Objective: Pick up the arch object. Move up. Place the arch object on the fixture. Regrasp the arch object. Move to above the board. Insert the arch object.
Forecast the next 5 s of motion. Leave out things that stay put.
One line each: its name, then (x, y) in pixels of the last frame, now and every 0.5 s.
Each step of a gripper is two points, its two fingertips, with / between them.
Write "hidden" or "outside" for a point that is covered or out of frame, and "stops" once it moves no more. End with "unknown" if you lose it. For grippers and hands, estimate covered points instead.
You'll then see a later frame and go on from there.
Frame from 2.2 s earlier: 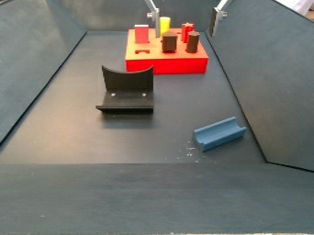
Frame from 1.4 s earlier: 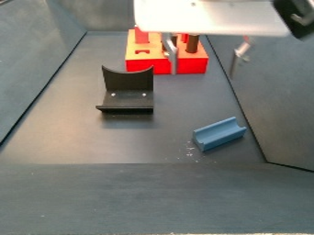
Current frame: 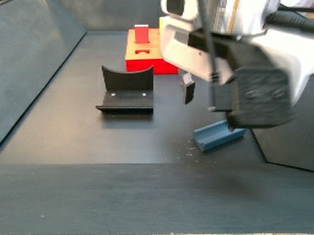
gripper: (190, 103)/(229, 126) (192, 107)/(224, 132) (196, 115)/(227, 139) (201, 121)/(230, 148) (199, 120)/(226, 148) (195, 123)/(219, 150) (201, 131)/(211, 143) (207, 133)/(218, 146) (208, 127)/(220, 140) (211, 115)/(223, 129) (214, 103)/(227, 117)

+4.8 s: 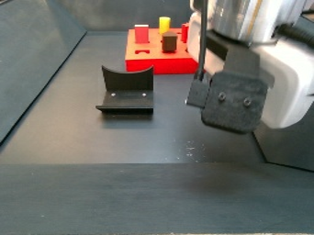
blue arch block: hidden (233, 93) (234, 75) (234, 56) (204, 42) (173, 38) (155, 33) (139, 19) (131, 23) (129, 46) hidden
gripper: (212, 108)/(225, 121) (216, 94)/(230, 108) (222, 76)/(237, 90) (221, 55)/(239, 67) (186, 46)/(202, 52) (162, 43)/(179, 46) (146, 40)/(163, 41) (129, 30)/(149, 31) (118, 30)/(139, 29) (119, 54)/(138, 53) (120, 80)/(137, 79)

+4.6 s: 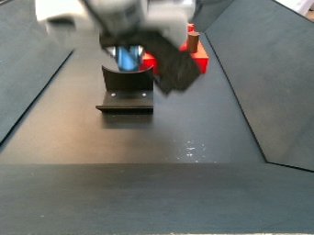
blue arch block: (128, 51) hidden hidden hidden hidden (128, 85) stops
gripper: (120, 59)/(138, 58) (120, 84)/(136, 83) (113, 95)/(141, 95) (105, 81)/(142, 80) (101, 57)/(142, 56) (100, 32)/(141, 29) (103, 8)/(144, 4) (103, 10)/(144, 5) (102, 11)/(144, 6) (102, 8)/(145, 6) (102, 6)/(146, 4)

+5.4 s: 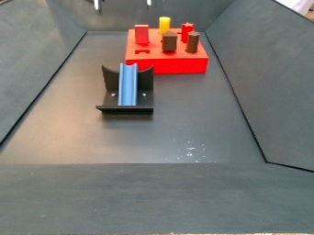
blue arch block: (128, 85) (128, 85) (128, 85) (128, 81) (118, 58) (104, 26) (91, 1) hidden hidden hidden hidden
gripper: (103, 11)/(147, 8) (110, 45)/(149, 41) (112, 70)/(148, 66) (121, 78)/(137, 77) (110, 51)/(128, 51) (97, 12)/(119, 15) outside outside outside outside outside

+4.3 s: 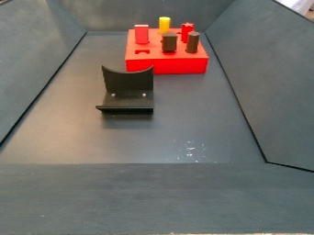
blue arch block: hidden hidden hidden hidden hidden hidden (148, 3) (144, 13) (142, 24) (140, 33) (142, 41)
gripper: outside outside outside outside outside outside outside (136, 8)/(150, 9) (135, 22)/(149, 23) (132, 28)/(145, 28) (135, 32)/(149, 32)

